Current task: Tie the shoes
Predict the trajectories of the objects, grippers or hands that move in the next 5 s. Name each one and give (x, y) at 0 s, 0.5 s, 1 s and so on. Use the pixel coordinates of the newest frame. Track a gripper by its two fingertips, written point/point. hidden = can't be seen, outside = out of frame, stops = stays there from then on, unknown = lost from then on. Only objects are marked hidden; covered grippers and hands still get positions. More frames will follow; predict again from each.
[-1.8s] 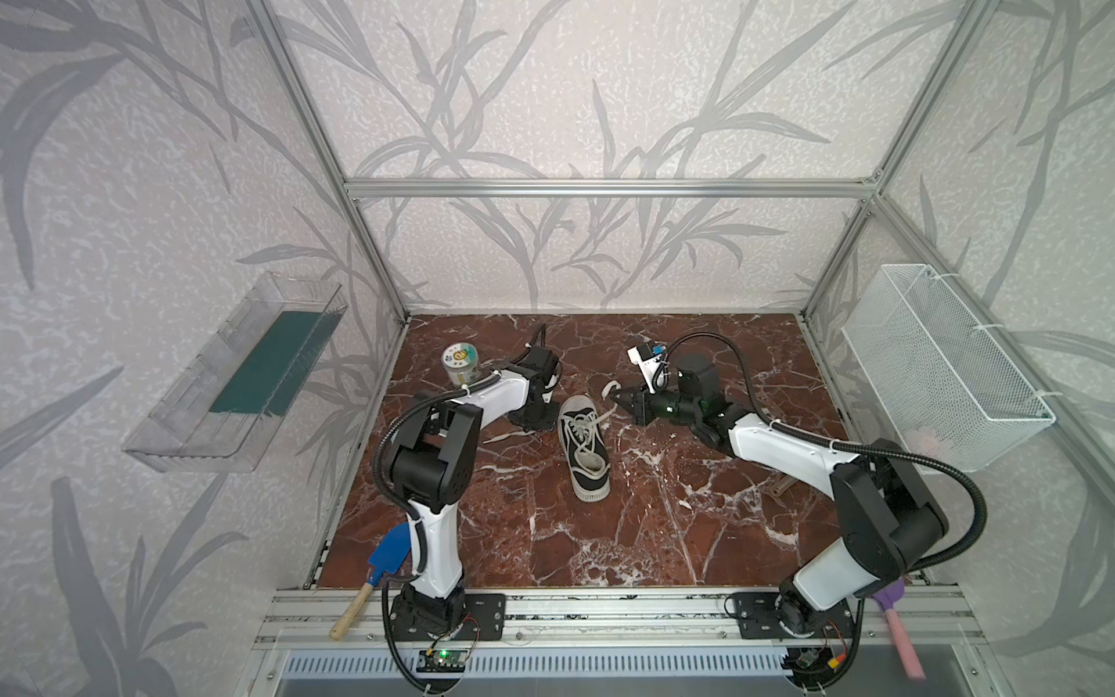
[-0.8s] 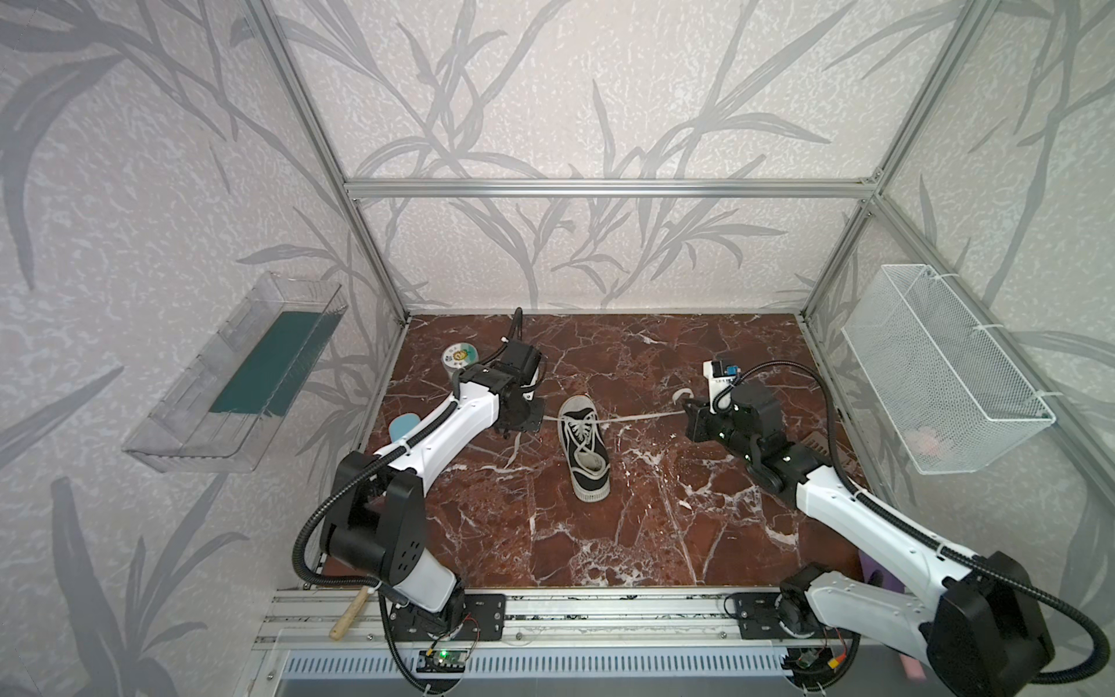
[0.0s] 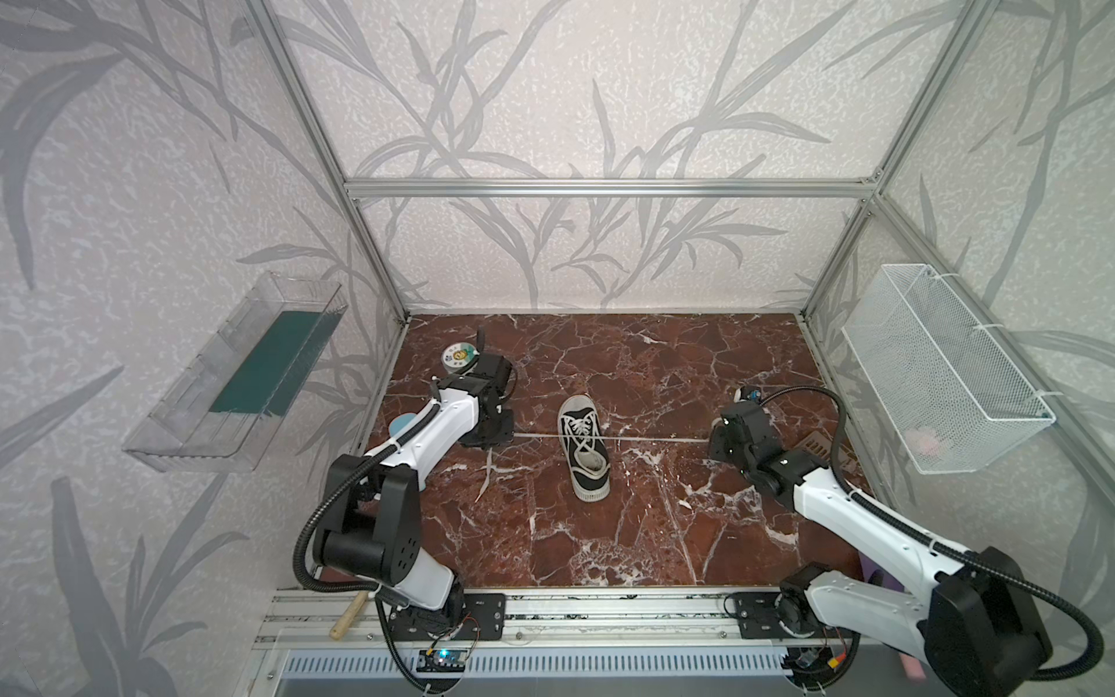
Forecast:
black and white sneaker: (585, 448) (591, 448) (596, 448) (601, 447) (602, 440) (608, 430) stops
white shoelace: (589, 437) (593, 437) (598, 437) (601, 436) (603, 428) (609, 418) (613, 417) (612, 417) (611, 418) (606, 420) (598, 425)
robot's left gripper: (494, 440)/(494, 440) (497, 434)/(497, 434) (500, 424)/(500, 424) (506, 416)/(507, 416) (511, 386)/(511, 386) (528, 376)/(528, 376) (529, 379)/(529, 379) (523, 404)/(523, 404) (539, 428)/(539, 428) (533, 458)/(533, 458) (529, 466)/(535, 465)
robot's right gripper: (724, 433)/(724, 433) (737, 445)/(737, 445) (745, 451)/(745, 451) (754, 462)/(754, 462) (744, 469)/(744, 469) (757, 470)/(757, 470) (762, 474)/(762, 474) (747, 449)/(747, 449) (701, 391)/(701, 391) (656, 371)/(656, 371) (602, 364)/(602, 364)

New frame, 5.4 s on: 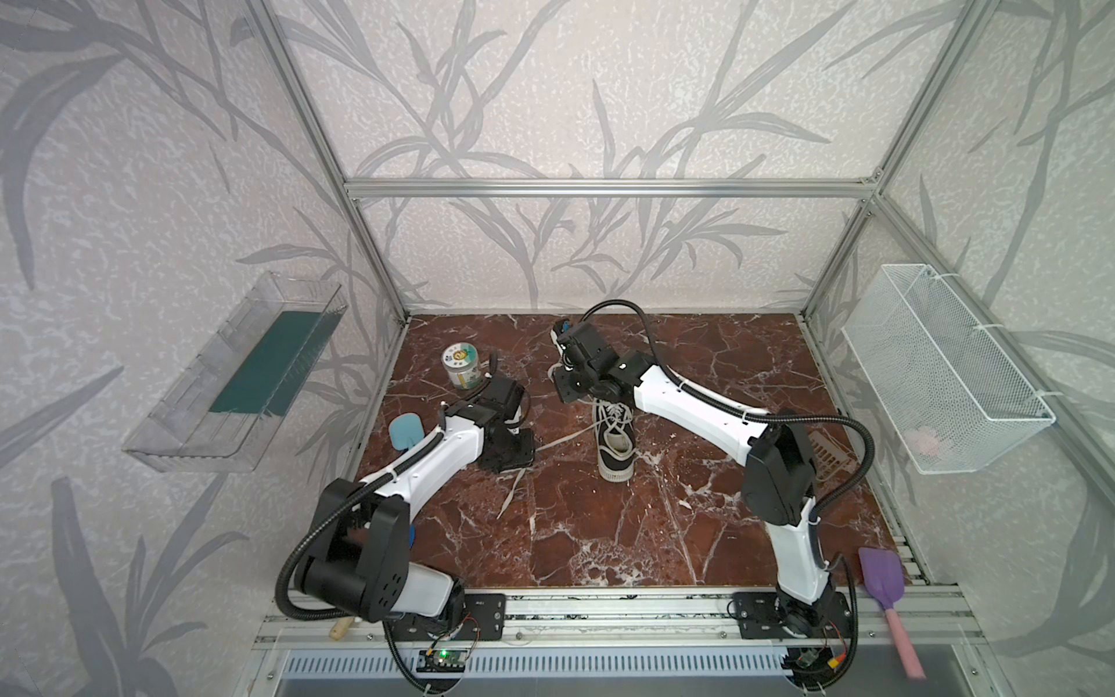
robot's left gripper: (517, 462)/(533, 459) (504, 464)/(528, 459) (500, 467)/(525, 462) (516, 462)/(539, 460) (560, 440)/(577, 445) (570, 435)/(583, 441) (576, 438)/(578, 438) (592, 408)/(592, 408) (612, 387)/(612, 387) stops
robot's right gripper: (563, 377)/(563, 377) (551, 390)/(551, 390) (530, 406)/(560, 394) (564, 402)/(594, 392) (651, 393)/(682, 391) (662, 401)/(692, 401) (669, 406)/(699, 406) (671, 413)/(701, 414) (658, 418)/(677, 417) (619, 406)/(628, 401) (607, 398)/(611, 396)

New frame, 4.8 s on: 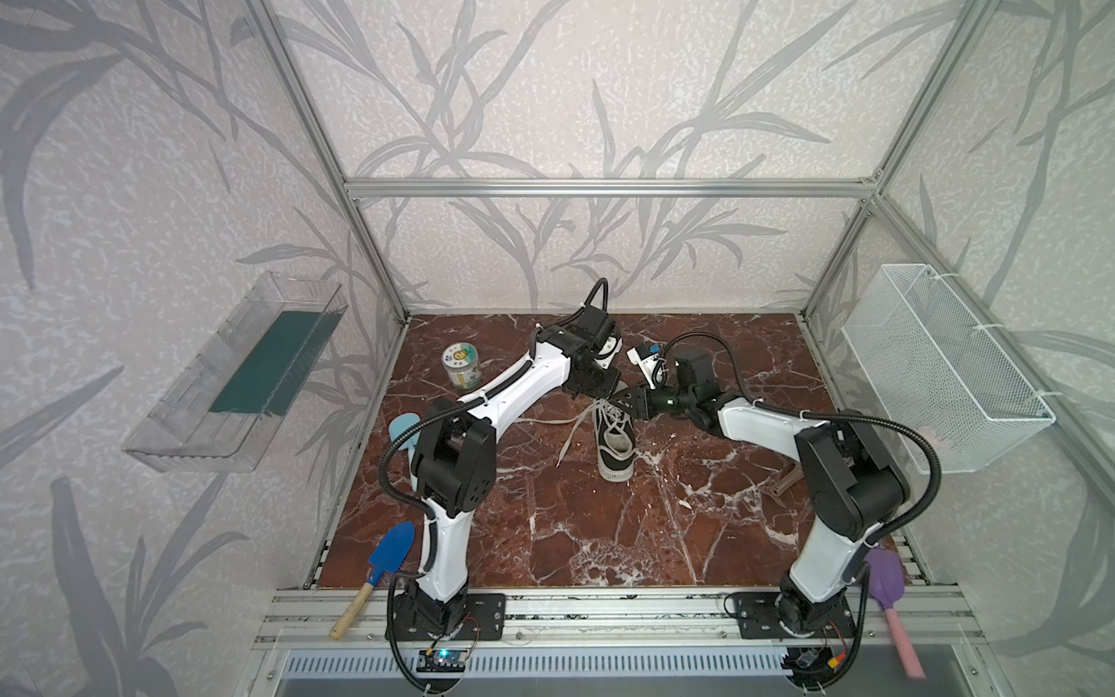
robot's left gripper: (609, 392)/(609, 392) (607, 392)/(607, 392) (615, 398)/(615, 398) (611, 405)/(619, 406) (603, 409)/(615, 411) (596, 414)/(608, 416) (600, 415)/(600, 415) (595, 419)/(595, 419) (593, 436)/(593, 436) (589, 436)/(597, 437) (582, 431)/(598, 434)
robot's right gripper: (609, 400)/(616, 396) (611, 395)/(611, 395) (621, 394)/(621, 394) (631, 393)/(631, 393) (630, 396)/(630, 396) stops

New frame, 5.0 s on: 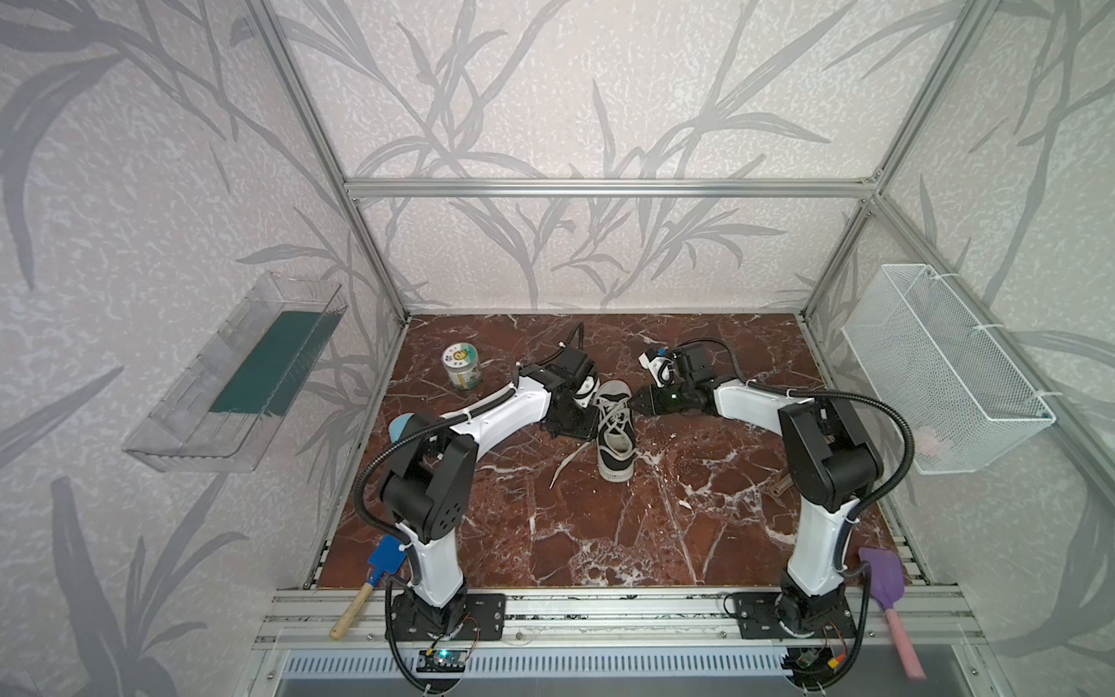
robot's left gripper: (582, 431)/(598, 434) (579, 422)/(595, 426) (576, 404)/(591, 410) (583, 403)/(591, 411) (582, 408)/(588, 417) (586, 416)/(587, 417) (587, 409)/(587, 409) (585, 416)/(585, 416) (590, 414)/(590, 414) (594, 414)/(594, 414) (603, 414)/(603, 414)
robot's right gripper: (627, 404)/(635, 403) (632, 392)/(640, 394) (636, 390)/(644, 394) (645, 402)/(652, 406) (648, 407)/(656, 411) (646, 409)/(653, 413) (626, 402)/(631, 405) (608, 399)/(610, 401) (611, 405)/(613, 406) (616, 402)/(619, 403) (632, 415)/(632, 415)

